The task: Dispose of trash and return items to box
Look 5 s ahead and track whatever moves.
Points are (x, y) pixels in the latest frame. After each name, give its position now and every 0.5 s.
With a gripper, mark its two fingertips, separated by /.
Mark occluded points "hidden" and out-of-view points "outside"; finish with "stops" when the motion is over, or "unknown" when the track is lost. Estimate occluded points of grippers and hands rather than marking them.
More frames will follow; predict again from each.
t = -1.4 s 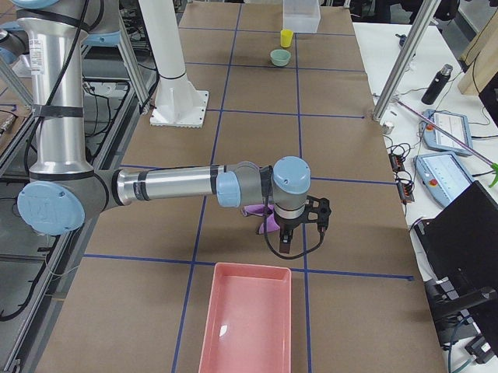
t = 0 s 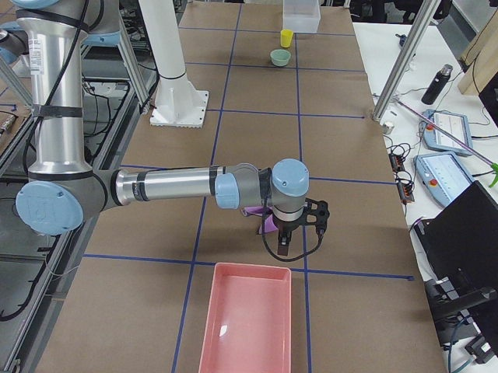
robot's left gripper: outside outside outside outside outside (285, 5)/(288, 10) (284, 20)/(287, 25) (282, 26)/(284, 32) (282, 32)/(283, 36) (282, 34)/(282, 34) (287, 18)/(287, 18)
robot's right gripper: (287, 225)/(284, 251) (287, 222)/(284, 248) (288, 218)/(285, 244) (286, 221)/(283, 248) (288, 218)/(285, 244) (288, 216)/(287, 243) (290, 216)/(288, 242) stops

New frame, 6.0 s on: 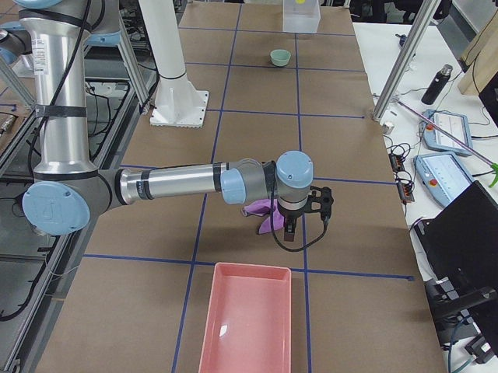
purple cloth: (272, 212) (272, 212) (272, 212) (272, 212) (272, 212) (272, 212) (272, 212) (272, 212) (274, 212) (281, 211) (288, 207)
robot's left gripper: outside (296, 6)/(297, 6) (293, 12)/(293, 12) (292, 9)/(294, 13) outside/(305, 4) (301, 5)/(308, 9) (298, 11)/(306, 16) (298, 12)/(305, 17) (296, 17)/(302, 22) (293, 24)/(299, 29) (285, 29)/(290, 34)
robot's right gripper: (291, 210)/(289, 236) (291, 208)/(289, 235) (292, 208)/(289, 234) (292, 207)/(289, 234) (292, 208)/(289, 234) (285, 200)/(285, 224) (274, 195)/(277, 217) (265, 198)/(269, 218) (270, 203)/(273, 214) (281, 207)/(281, 208) (289, 201)/(289, 202)

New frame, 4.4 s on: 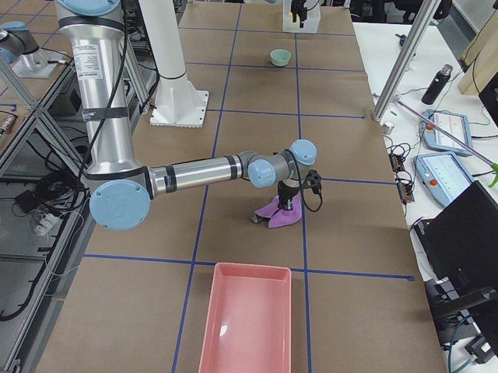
purple cloth: (280, 211) (287, 208) (293, 203) (297, 203) (295, 218) (285, 251) (270, 283) (252, 316) (252, 321) (255, 321) (258, 322)
pale green bowl: (280, 58) (280, 58) (280, 58) (280, 58) (281, 57) (282, 53) (289, 43) (300, 29) hidden hidden hidden
robot's left gripper: (293, 24)/(300, 29) (287, 28)/(292, 33) (278, 41)/(282, 48) (275, 50)/(278, 56) (275, 57)/(276, 58) (276, 53)/(276, 54) (284, 44)/(284, 44) (294, 29)/(295, 29) (303, 7)/(303, 7) outside outside
robot's right gripper: (280, 207)/(280, 208) (288, 203)/(288, 204) (293, 193)/(293, 194) (298, 194)/(298, 195) (295, 204)/(295, 205) (284, 234)/(284, 235) (268, 282)/(268, 283) (249, 310)/(249, 312) (263, 289)/(264, 308) (278, 252)/(278, 284) (284, 237)/(283, 268)

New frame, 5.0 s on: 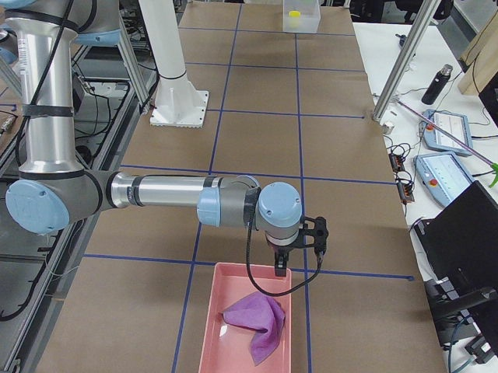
robot's left gripper: outside outside (296, 10)/(296, 10) (294, 11)/(294, 12) (294, 7)/(295, 7) (294, 4)/(295, 4) outside/(298, 1) outside outside outside outside
robot's right gripper: (284, 237)/(283, 268) (286, 234)/(284, 264) (286, 230)/(286, 260) (286, 228)/(286, 258) (286, 229)/(285, 259) (285, 229)/(284, 260) (285, 229)/(285, 259) (286, 229)/(285, 259) (283, 232)/(282, 262) (280, 234)/(279, 264) (288, 229)/(287, 258)

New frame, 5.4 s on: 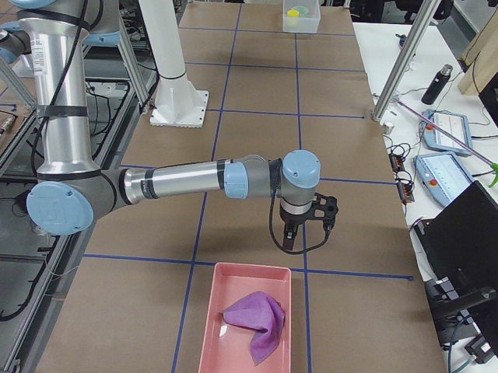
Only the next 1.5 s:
robot's right gripper: (293, 219)/(288, 246) (286, 222)/(280, 248) (281, 227)/(275, 253) (280, 228)/(275, 254)

